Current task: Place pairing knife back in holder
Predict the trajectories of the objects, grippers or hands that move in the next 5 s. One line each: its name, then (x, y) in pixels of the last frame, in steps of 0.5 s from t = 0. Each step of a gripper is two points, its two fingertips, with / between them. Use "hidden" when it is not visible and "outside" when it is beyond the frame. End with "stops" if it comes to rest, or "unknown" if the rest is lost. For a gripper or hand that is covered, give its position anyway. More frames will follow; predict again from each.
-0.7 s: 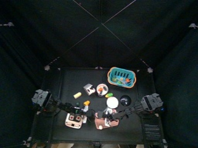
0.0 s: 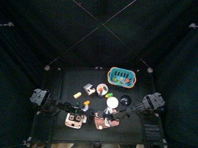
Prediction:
robot's left gripper: (95, 113)/(94, 118) (91, 106)/(91, 112) (82, 94)/(82, 101) (80, 94)/(80, 101) (78, 87)/(80, 93) (81, 81)/(84, 86) (86, 81)/(89, 86) (87, 84)/(90, 89) stops
robot's right gripper: (103, 118)/(104, 116) (104, 117)/(105, 115) (104, 109)/(105, 108) (104, 101)/(105, 100) (102, 95)/(103, 94) stops

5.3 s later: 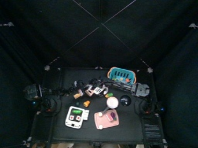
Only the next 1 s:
robot's right gripper: (100, 94)/(101, 93) (98, 93)/(99, 91) (96, 91)/(97, 90)

